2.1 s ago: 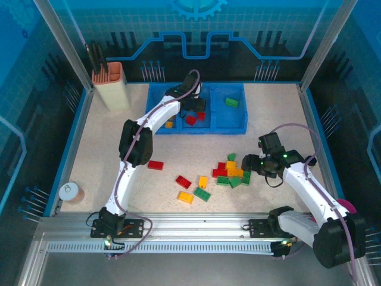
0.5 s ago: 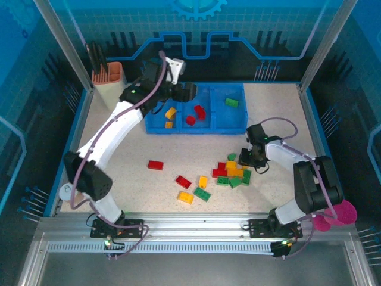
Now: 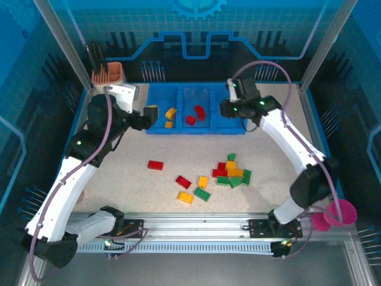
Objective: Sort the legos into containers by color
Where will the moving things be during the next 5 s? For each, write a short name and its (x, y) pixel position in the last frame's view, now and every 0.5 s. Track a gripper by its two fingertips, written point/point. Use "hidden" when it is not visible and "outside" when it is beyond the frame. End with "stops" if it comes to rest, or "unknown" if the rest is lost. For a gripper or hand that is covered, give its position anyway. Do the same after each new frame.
long red lego brick: (155, 165) (155, 165) (155, 165) (155, 165) (155, 165) (156, 166) (157, 166) (158, 167) hidden hidden (203, 111)
robot's left gripper: (132, 101)/(154, 107) (120, 135)/(142, 138) (127, 161)/(146, 159) (139, 164)/(157, 163) (146, 159)/(164, 160) (148, 163)/(165, 167) (152, 165)/(164, 168) (160, 157)/(172, 160) (184, 107)/(197, 110) (190, 108)/(200, 111) (192, 107)/(203, 109)
robot's right gripper: (223, 109)/(230, 108) (172, 94)/(177, 91) (160, 111)/(164, 106) (162, 119)/(168, 109) (163, 106)/(172, 94) (193, 110)/(204, 101) (204, 106)/(216, 97) (220, 120)/(234, 113) (229, 148)/(243, 145) (235, 168)/(250, 169) (241, 178)/(255, 182)

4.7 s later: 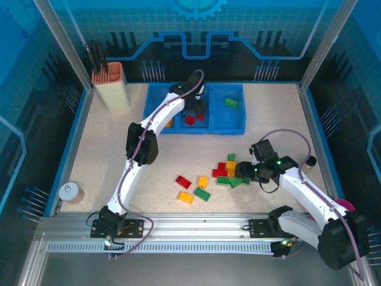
long red lego brick: (183, 182) (183, 182) (183, 182) (183, 182) (183, 182) (183, 182) (183, 182) (183, 182) (183, 182) (181, 184) (183, 174)
long green lego brick: (246, 177) (246, 177) (246, 177) (246, 176) (246, 176) hidden hidden hidden (223, 113) stops
robot's left gripper: (190, 108)/(200, 110) (193, 106)/(205, 108) (194, 103)/(208, 106) (197, 89)/(212, 92) (182, 90)/(199, 95) (158, 136)/(175, 139) (159, 161)/(176, 159) (171, 174)/(187, 169) (175, 184)/(189, 177) (175, 186)/(185, 179) (177, 182)/(182, 179)
robot's right gripper: (238, 173)/(253, 175) (241, 179)/(256, 183) (242, 177)/(253, 180) (242, 177)/(249, 178) (244, 161)/(250, 161) (232, 111)/(238, 110) (222, 108)/(227, 107) (220, 109)/(229, 107) (223, 101)/(233, 99) (223, 97)/(234, 95) (227, 99)/(238, 98)

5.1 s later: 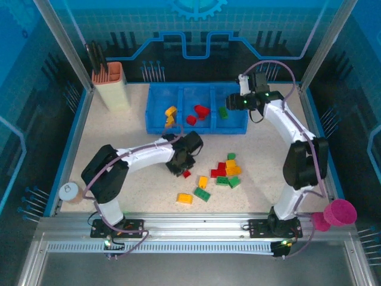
long red lego brick: (183, 171) (188, 105) (189, 105) (188, 114) stops
robot's left gripper: (180, 172)/(185, 168) (184, 104)/(190, 101) (186, 104)/(191, 102) (186, 103)/(196, 99) (186, 101)/(197, 97) (185, 97)/(196, 93) (184, 93)/(196, 89) (174, 84)/(192, 83) (148, 69)/(170, 74) (143, 81)/(165, 91) (144, 91)/(166, 101)
robot's right gripper: (228, 103)/(240, 102) (229, 143)/(244, 143) (230, 172)/(246, 172) (232, 181)/(247, 181) (230, 186)/(245, 183) (227, 183)/(241, 179) (229, 183)/(237, 181) (220, 161)/(228, 159) (217, 114)/(225, 112) (221, 104)/(228, 103) (220, 105)/(231, 103)

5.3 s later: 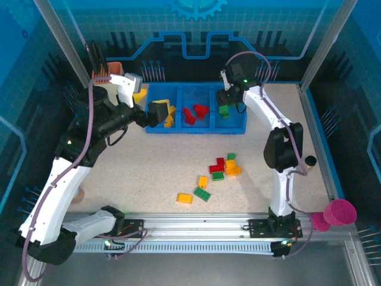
long green lego brick: (202, 194) (202, 194) (202, 194) hidden hidden hidden hidden hidden hidden hidden (226, 110)
robot's left gripper: (147, 91)/(168, 101) (147, 99)/(168, 109) (147, 105)/(168, 115) (148, 107)/(168, 116) (149, 107)/(170, 115) (138, 125)/(161, 129) (139, 160)/(161, 159) (154, 185)/(175, 187) (171, 190)/(189, 198) (182, 183)/(190, 202) (182, 183)/(180, 203)
robot's right gripper: (221, 101)/(233, 98) (204, 162)/(214, 154) (200, 191)/(210, 182) (200, 198)/(209, 188) (201, 200)/(207, 193) (228, 161)/(234, 157) (229, 117)/(236, 115) (223, 111)/(230, 108) (222, 113)/(232, 109) (225, 111)/(237, 106) (229, 114)/(243, 110)

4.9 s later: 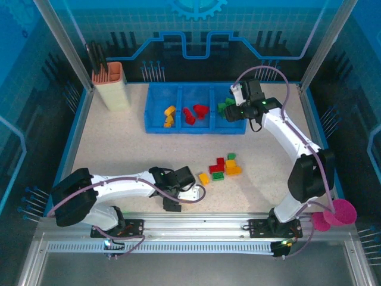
long yellow lego brick: hidden (185, 198) (180, 168) (176, 137) (171, 121) (167, 115) (163, 110) stops
short yellow lego brick: (204, 178) (204, 178) (204, 178) (204, 178) (204, 178) (204, 178) (204, 178) (204, 178) (204, 175) (196, 159) hidden
robot's left gripper: (179, 185)/(177, 205) (185, 187)/(182, 205) (185, 196)/(184, 203) (183, 157)/(185, 163) (163, 94)/(169, 96) (161, 106)/(166, 107) (158, 107)/(166, 109) (154, 96)/(164, 97) (147, 86)/(160, 87) (129, 95)/(145, 97) (121, 115)/(139, 118)
robot's right gripper: (229, 113)/(242, 109) (230, 116)/(244, 112) (231, 116)/(245, 112) (225, 136)/(239, 131) (203, 163)/(216, 155) (198, 168)/(211, 162) (195, 173)/(207, 166) (196, 178)/(206, 171) (201, 177)/(206, 174) (185, 145)/(189, 141) (163, 111)/(167, 107)

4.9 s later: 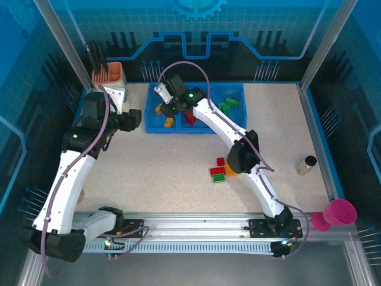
robot's left gripper: (119, 110)/(137, 112) (125, 118)/(142, 122) (125, 119)/(142, 122) (127, 119)/(143, 122) (148, 120)/(162, 126) (179, 136)/(190, 143) (182, 132)/(194, 140) (182, 134)/(194, 142) (182, 134)/(193, 142) (181, 134)/(193, 142) (158, 123)/(172, 130)
robot's right gripper: (165, 111)/(169, 107) (159, 113)/(162, 108) (157, 119)/(162, 112) (156, 120)/(161, 112) (177, 109)/(186, 100) (230, 156)/(244, 153) (230, 171)/(246, 172) (228, 173)/(243, 174) (233, 174)/(243, 174) (233, 166)/(238, 165) (213, 128)/(218, 127)

